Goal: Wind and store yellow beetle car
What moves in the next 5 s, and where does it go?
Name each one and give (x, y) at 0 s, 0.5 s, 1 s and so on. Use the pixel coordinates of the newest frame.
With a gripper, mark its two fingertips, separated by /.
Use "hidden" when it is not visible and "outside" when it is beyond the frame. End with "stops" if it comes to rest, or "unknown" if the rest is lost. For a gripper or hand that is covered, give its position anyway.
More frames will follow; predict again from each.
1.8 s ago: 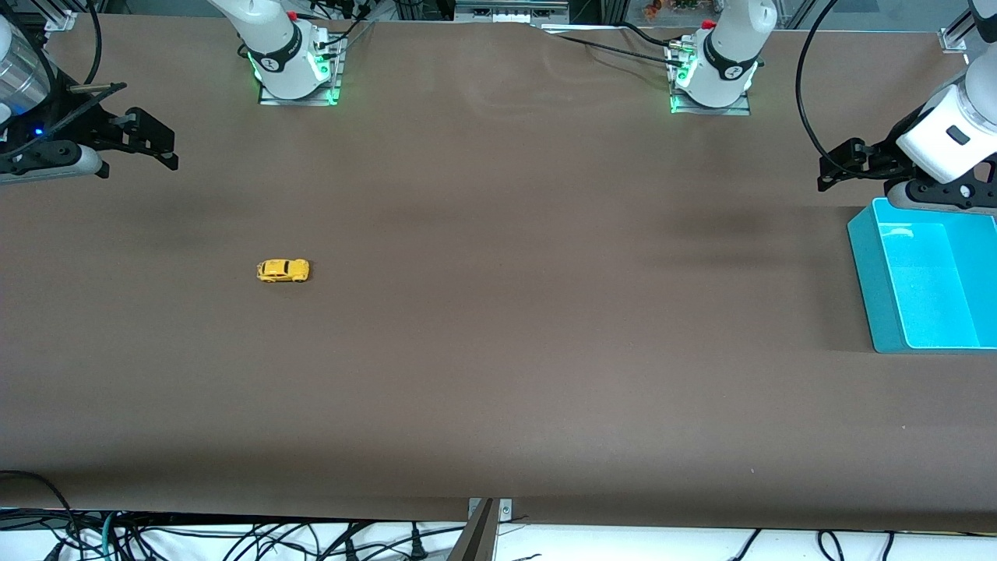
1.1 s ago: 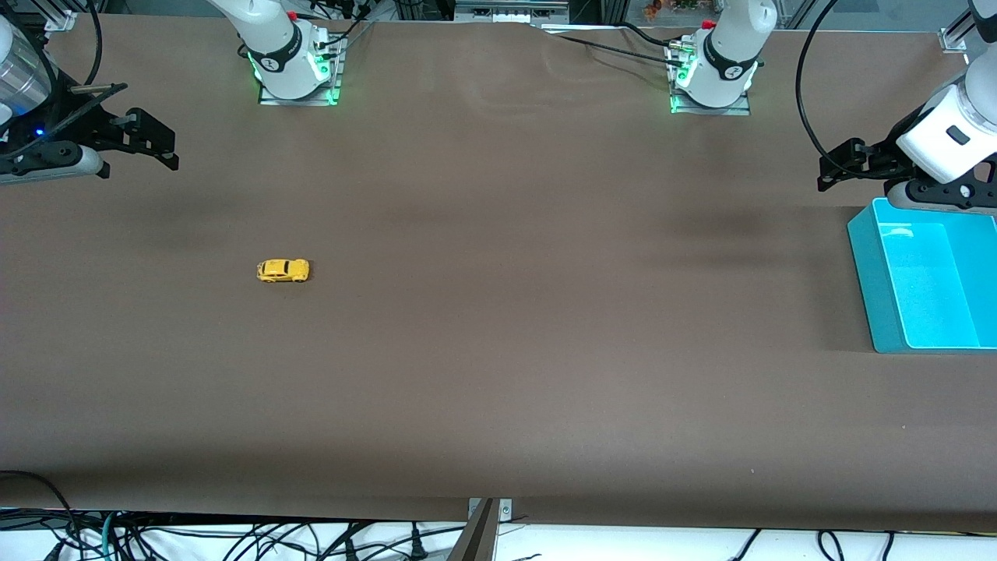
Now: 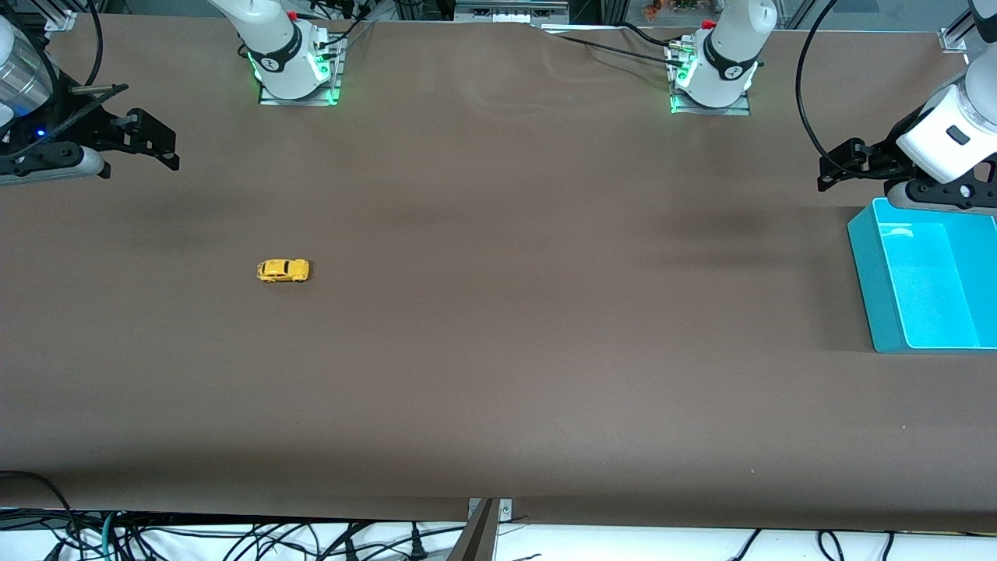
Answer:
robot's right gripper: (111, 172)/(173, 164) (110, 171)/(173, 164) (110, 171)/(172, 163) (110, 171)/(172, 163) (110, 171)/(173, 163) (131, 183)/(190, 162) (164, 210)/(210, 176) (212, 242)/(243, 202) (245, 260)/(262, 219) (262, 275)/(273, 234) (274, 275)/(282, 237)

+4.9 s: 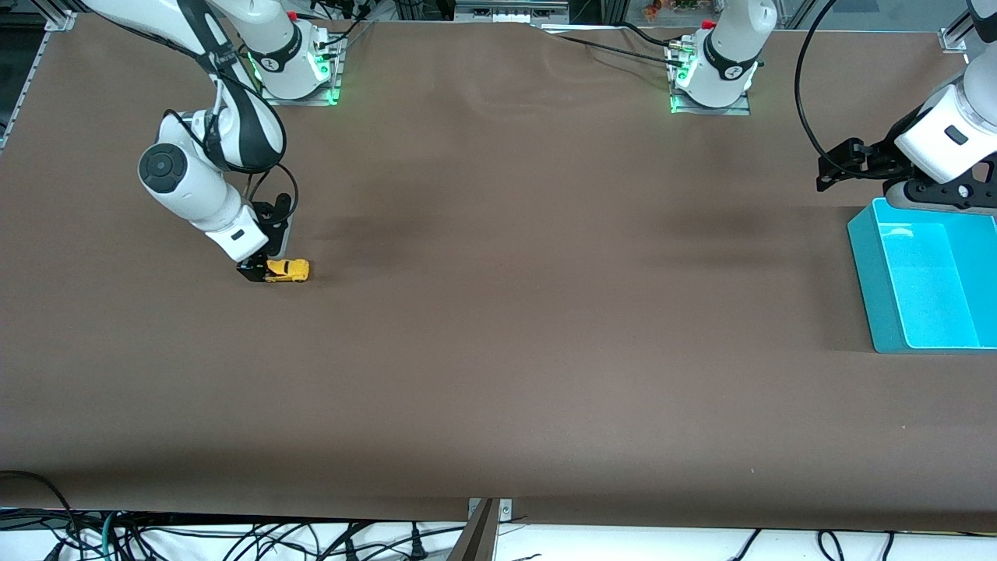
yellow beetle toy car: (284, 271) (284, 271) (283, 271) (282, 269) (277, 268) (260, 267) (243, 267) (227, 266) (212, 265) (196, 264) (274, 263)
robot's right gripper: (272, 274)/(281, 236) (277, 281)/(283, 244) (277, 281)/(283, 247) (281, 275)/(284, 257) (273, 275)/(275, 258) (256, 276)/(258, 258) (241, 276)/(242, 259) (220, 276)/(221, 259) (202, 275)/(204, 258) (190, 273)/(193, 256) (205, 277)/(209, 248)

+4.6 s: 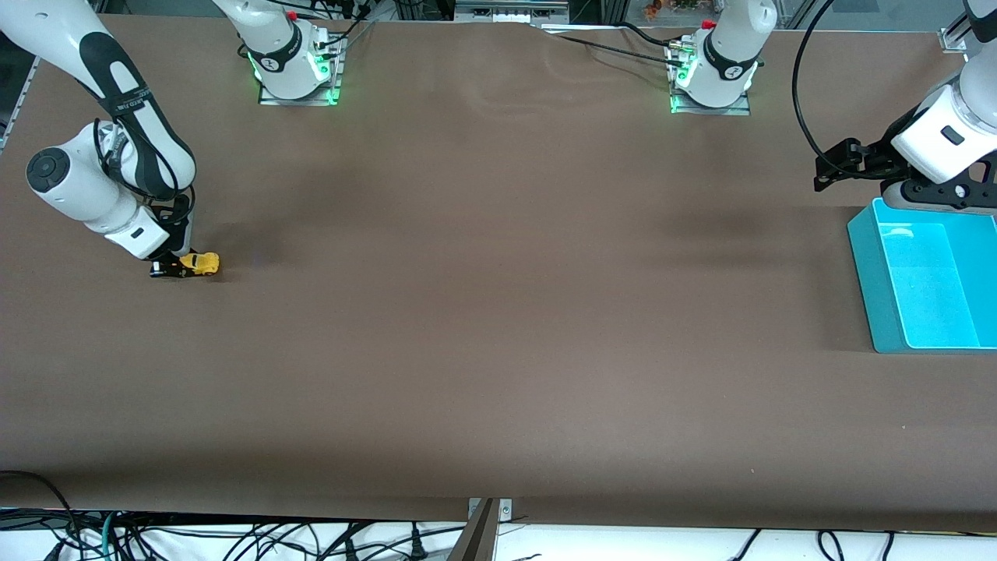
yellow beetle toy car: (193, 263) (295, 263) (397, 262) (522, 263) (656, 262) (765, 262) (784, 263) (799, 263) stops
robot's left gripper: (819, 184)/(878, 189) (819, 184)/(878, 189) (819, 184)/(878, 189) (816, 184)/(876, 189) (816, 184)/(875, 189) (816, 183)/(875, 189) (828, 179)/(885, 198) (841, 175)/(884, 206) (828, 192)/(854, 233) (810, 225)/(823, 265) (803, 243)/(810, 282)
robot's right gripper: (190, 273)/(193, 256) (207, 281)/(211, 246) (196, 296)/(200, 256) (172, 302)/(183, 258) (141, 283)/(165, 234) (101, 244)/(146, 198) (98, 182)/(160, 154) (95, 155)/(161, 145) (104, 163)/(165, 157) (99, 173)/(161, 169) (82, 172)/(145, 169)

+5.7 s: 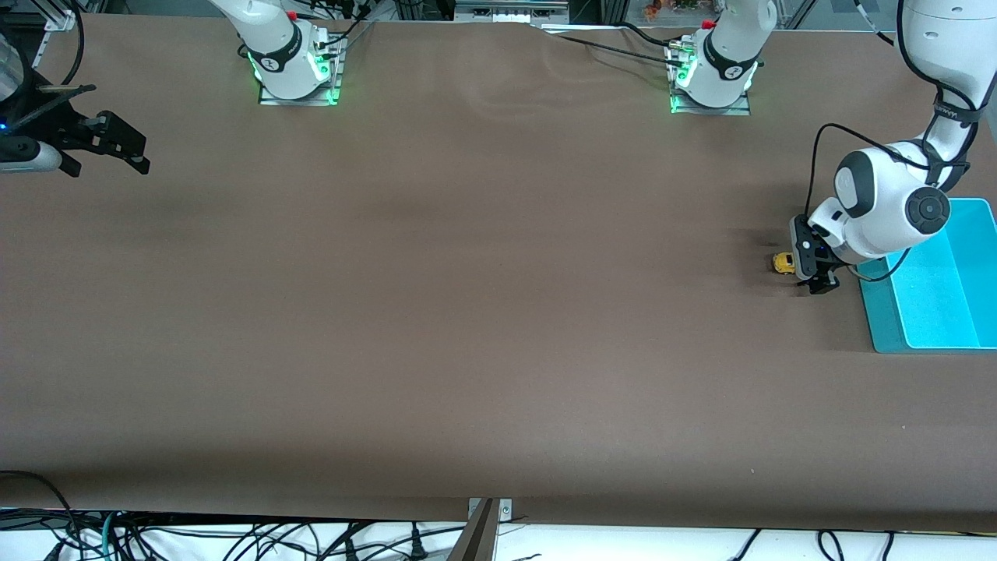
yellow beetle toy car: (799, 263) (799, 263) (804, 265) (836, 259) (919, 240) (948, 251) (920, 266) stops
robot's left gripper: (794, 245)/(800, 283) (797, 245)/(801, 280) (797, 256)/(800, 275) (823, 252)/(825, 273) (913, 231)/(914, 255) (946, 241)/(948, 263) (920, 256)/(922, 278) (942, 248)/(946, 288) (967, 225)/(977, 272) (915, 223)/(940, 271) (842, 215)/(880, 255)
robot's right gripper: (81, 171)/(143, 168) (78, 171)/(141, 168) (77, 171)/(140, 168) (70, 169)/(133, 167) (54, 167)/(118, 167) stops

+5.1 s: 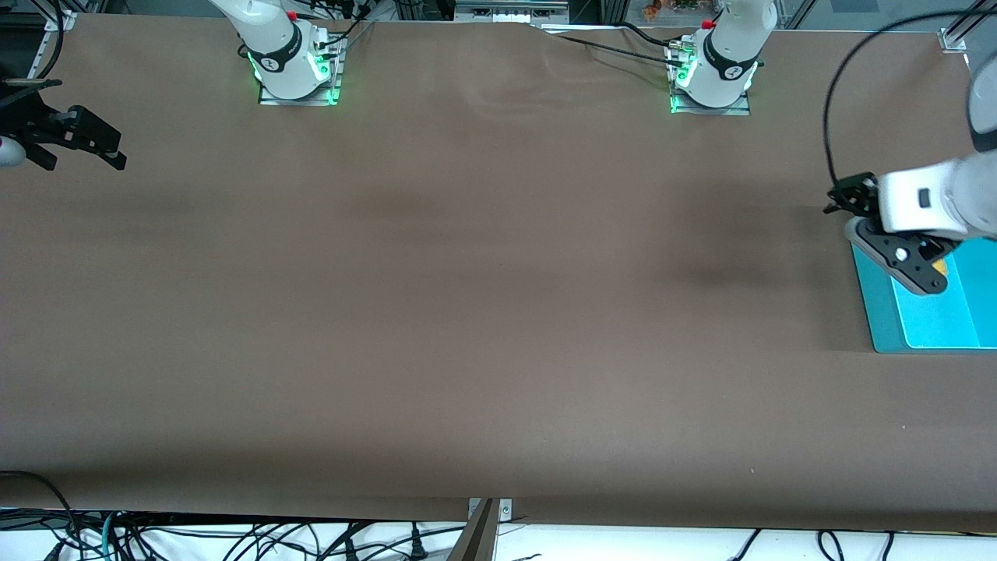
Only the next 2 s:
robot's left gripper: (832, 209)/(875, 247) (797, 199)/(853, 221) (810, 193)/(869, 197) (815, 202)/(875, 205) (816, 205)/(875, 208)

